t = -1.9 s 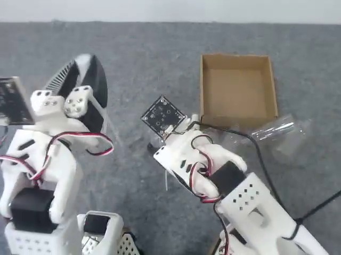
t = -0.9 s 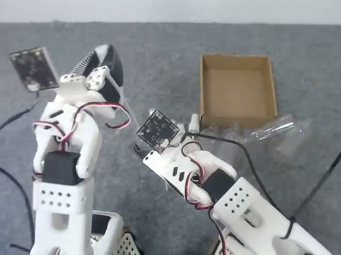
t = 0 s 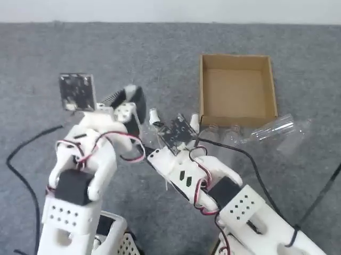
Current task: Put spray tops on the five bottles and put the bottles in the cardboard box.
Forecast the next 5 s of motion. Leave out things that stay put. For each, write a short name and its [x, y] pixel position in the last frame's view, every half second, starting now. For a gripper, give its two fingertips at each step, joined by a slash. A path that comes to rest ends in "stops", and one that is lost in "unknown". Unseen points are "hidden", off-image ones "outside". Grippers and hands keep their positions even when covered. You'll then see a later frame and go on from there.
white spray top: [142, 115] [150, 123] [150, 127] [151, 129] [155, 125] [170, 102] [162, 82] [160, 86] [182, 80] [216, 47] [222, 50]
clear plastic bottle: [160, 147] [162, 143] [159, 142] [159, 143] [163, 140] [175, 120] [168, 99] [166, 102] [183, 97] [215, 62] [220, 65]
left gripper: [124, 89]/[141, 87] [135, 96]/[155, 97] [112, 81]/[135, 81] [118, 89]/[140, 89] [116, 96]/[139, 98] [117, 110]/[140, 112] [136, 121]/[164, 133] [140, 120]/[175, 136] [140, 120]/[176, 134] [141, 123]/[151, 126] [141, 122]/[145, 123]
right gripper: [140, 143]/[154, 124] [141, 140]/[157, 118] [137, 134]/[155, 118] [137, 136]/[155, 120] [142, 131]/[160, 117] [158, 105]/[178, 97] [149, 89]/[172, 81] [146, 94]/[169, 85] [164, 86]/[188, 80] [201, 42]/[224, 43] [210, 46]/[229, 47]

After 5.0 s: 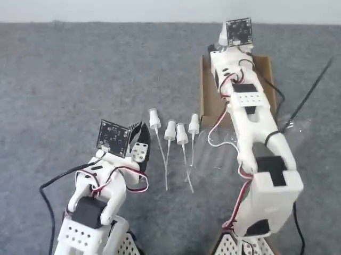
clear plastic bottle: [293, 140] [293, 140] [293, 140] [293, 140] [293, 140] [293, 140] [293, 140] [293, 140] [293, 140] [296, 139] [303, 140]
clear plastic bottle: [270, 131] [270, 131] [270, 131] [270, 131] [270, 131] [270, 131] [270, 131] [270, 131] [270, 131] [265, 134] [260, 139]
right gripper: [210, 46]/[229, 47] [210, 48]/[229, 49] [210, 51]/[230, 52] [210, 52]/[231, 53] [210, 52]/[233, 54] [211, 51]/[234, 53] [212, 50]/[235, 51] [229, 55]/[253, 55] [277, 84]/[300, 88] [296, 114]/[318, 123] [291, 132]/[312, 141]

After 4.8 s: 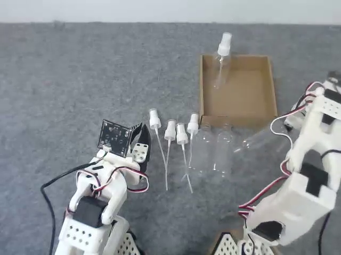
white spray top: [159, 142] [159, 142] [159, 142] [159, 142] [156, 136] [150, 134] [144, 141] [141, 143] stops
clear plastic bottle: [299, 139] [308, 142] [316, 146] [321, 148] stops
clear plastic bottle: [260, 138] [259, 141] [258, 144] stops
left gripper: [142, 123]/[145, 124] [143, 119]/[147, 120] [143, 115]/[149, 115] [144, 116]/[158, 115] [145, 117]/[162, 116] [144, 117]/[157, 118] [139, 125]/[152, 126] [132, 135]/[145, 137] stops
right gripper: [287, 127]/[309, 137] [297, 139]/[317, 147] [308, 150]/[325, 156] [314, 157]/[330, 162] stops

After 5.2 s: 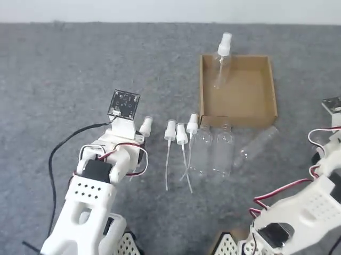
white spray top: [141, 143] [141, 143] [141, 143] [141, 143] [141, 143] [141, 143] [141, 143] [139, 141] [136, 138] [126, 134] [110, 127]
clear plastic bottle: [321, 148] [321, 148] [319, 157] [319, 156] [319, 157] [317, 160] [315, 162] [314, 163] [313, 164] [280, 153] [225, 133]
left gripper: [131, 135]/[144, 137] [129, 135]/[141, 138] [129, 135]/[141, 138] [129, 135]/[141, 138] [127, 132]/[140, 135] [125, 127]/[140, 130] [123, 122]/[140, 124] [128, 121]/[144, 125] [133, 120]/[148, 125] [125, 111]/[140, 115] [108, 97]/[125, 100]
right gripper: [314, 158]/[330, 163] [314, 158]/[330, 163] [307, 171]/[327, 175] [306, 158]/[326, 165] [305, 156]/[325, 164] [304, 160]/[323, 168] [302, 165]/[322, 172] [301, 166]/[321, 173] [299, 167]/[320, 175] [267, 156]/[286, 158] [212, 135]/[232, 128]

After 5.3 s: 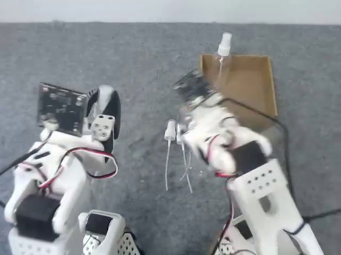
white spray top: [101, 123] [90, 91] [102, 87] [113, 101] [137, 117] [149, 127] [151, 130] [151, 131] [151, 132] [153, 134] [151, 132]
clear plastic bottle: [193, 121] [165, 142] [150, 150] [153, 146] [158, 146] stops
left gripper: [98, 88]/[116, 90] [58, 60]/[79, 53] [68, 54]/[84, 46] [87, 68]/[101, 62] [120, 87]/[135, 85] [128, 88]/[147, 89] [119, 82]/[140, 83] [115, 86]/[137, 87] [104, 82]/[128, 84] [119, 88]/[140, 91] [116, 81]/[136, 83]
right gripper: [180, 123]/[199, 110] [149, 143]/[167, 128] [134, 155]/[151, 132] [139, 152]/[157, 129] [142, 148]/[159, 127] [141, 144]/[161, 126] stops

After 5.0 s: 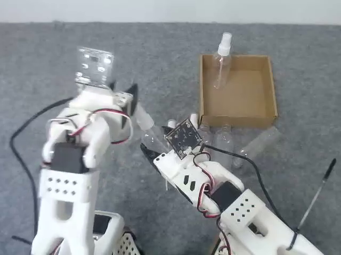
white spray top: [151, 132] [169, 99] [162, 82] [163, 97] [202, 84] [258, 62] [264, 54] [259, 51] stops
clear plastic bottle: [160, 147] [175, 116] [169, 99] [169, 112] [205, 100] [255, 77] [260, 68] [256, 65] stops
left gripper: [116, 81]/[136, 83] [126, 107]/[147, 111] [134, 118]/[164, 130] [137, 117]/[167, 134] [137, 118]/[170, 131] [136, 118]/[162, 126] [136, 119]/[144, 122] [136, 120]/[140, 121] stops
right gripper: [141, 143]/[163, 127] [157, 110]/[183, 98] [150, 95]/[176, 83] [145, 106]/[173, 95] [183, 92]/[212, 85] [242, 72]/[267, 71] [251, 60]/[273, 62] [247, 55]/[268, 57] stops

